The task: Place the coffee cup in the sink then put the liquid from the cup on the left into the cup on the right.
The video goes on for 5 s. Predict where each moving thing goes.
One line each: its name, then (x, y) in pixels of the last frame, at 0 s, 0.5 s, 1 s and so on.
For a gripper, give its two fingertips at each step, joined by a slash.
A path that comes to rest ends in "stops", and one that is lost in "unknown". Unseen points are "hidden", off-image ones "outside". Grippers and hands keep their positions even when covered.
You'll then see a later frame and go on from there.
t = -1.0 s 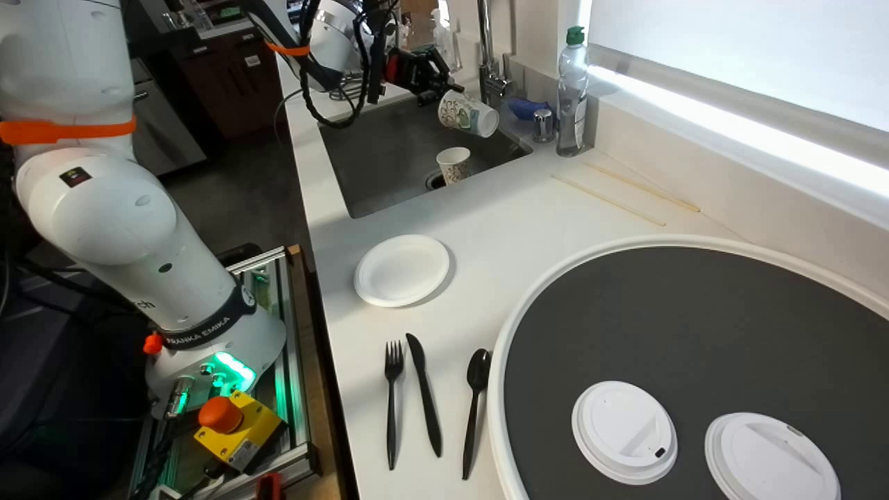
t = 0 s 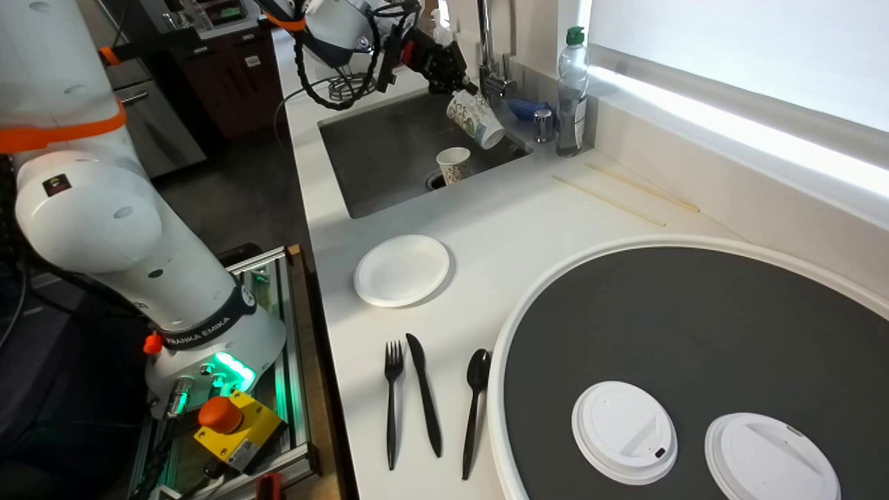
large patterned paper cup: (475, 119) (481, 121) (488, 122) (489, 127) (485, 139) (486, 145) stops
gripper: (476, 91)/(476, 92) (486, 92)/(485, 93) (492, 96)/(491, 96) (493, 102)/(492, 102) (489, 118)/(488, 118) (488, 130)/(488, 129) (487, 137)/(487, 136) (484, 151)/(484, 140) (481, 138)/(481, 120) (478, 108)/(477, 91) (463, 82)/(456, 73)

